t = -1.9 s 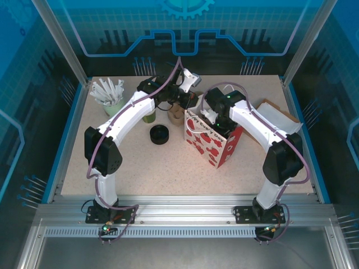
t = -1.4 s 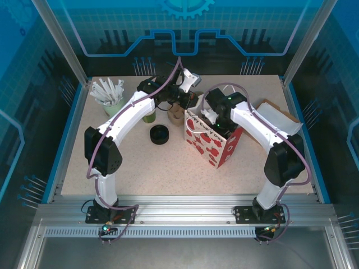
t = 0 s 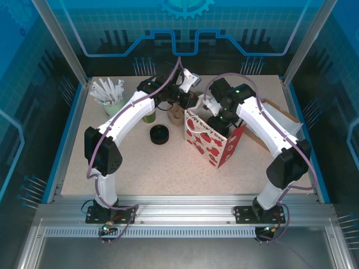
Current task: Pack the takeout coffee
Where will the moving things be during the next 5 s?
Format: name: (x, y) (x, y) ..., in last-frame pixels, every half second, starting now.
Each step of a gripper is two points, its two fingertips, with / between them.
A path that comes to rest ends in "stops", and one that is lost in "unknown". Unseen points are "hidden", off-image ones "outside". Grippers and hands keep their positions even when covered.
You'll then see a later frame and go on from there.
green coffee cup with black lid: (217, 132) (218, 129) (219, 127) (221, 124) (220, 128) (219, 132) (220, 133) (219, 131) (217, 128) (218, 132) hidden
robot's right gripper: (213, 132)/(223, 125) (215, 122)/(225, 114) (215, 122)/(226, 114) (218, 117)/(230, 110) (216, 125)/(227, 119) (216, 129)/(227, 123) (217, 131)/(227, 125) (216, 132)/(227, 126) (212, 125)/(223, 119) (214, 134)/(224, 128) (216, 136)/(226, 130)

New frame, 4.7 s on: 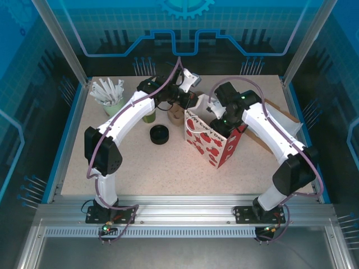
robot's right gripper: (214, 134)/(224, 128) (216, 137)/(226, 131) (216, 139)/(226, 133) stops

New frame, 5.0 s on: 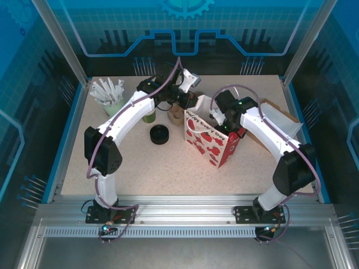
robot's left gripper: (196, 102)/(196, 102) (196, 102)/(196, 102) (196, 102)/(197, 102) (196, 102)/(196, 102) (196, 102)/(196, 102) (196, 102)/(196, 102) (196, 102)/(196, 102) (196, 102)/(196, 102) (196, 102)/(196, 102) (194, 101)/(199, 103) (167, 88)/(177, 91)
robot's right gripper: (218, 140)/(228, 134) (217, 140)/(228, 134) (216, 140)/(227, 134) (216, 139)/(226, 133) (216, 140)/(230, 132) (214, 137)/(230, 128) (211, 135)/(229, 124) (209, 129)/(227, 118) (210, 123)/(229, 113) (214, 116)/(233, 104) (202, 117)/(220, 99)

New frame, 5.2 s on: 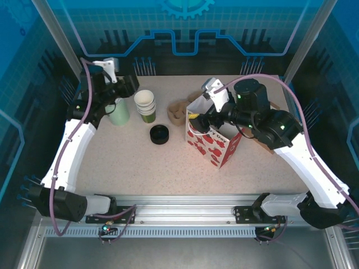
white wrapped straw: hidden hidden hidden (141, 71) (182, 98) (200, 112) hidden hidden hidden hidden hidden
robot's left gripper: (125, 81)/(137, 79) (119, 87)/(129, 86) (119, 84)/(119, 84) (124, 63)/(125, 63) (182, 88)/(182, 88) (196, 98)/(196, 98) (192, 92)/(201, 96) (176, 97)/(186, 103) (175, 102)/(185, 106) stops
robot's right gripper: (191, 115)/(208, 96) (187, 116)/(203, 96) (187, 117)/(203, 97) (200, 109)/(220, 91) (237, 100)/(264, 90) (248, 98)/(276, 92) (265, 104)/(288, 107) (264, 118)/(282, 123) (258, 127)/(274, 131) (259, 126)/(270, 128) (259, 123)/(264, 124)

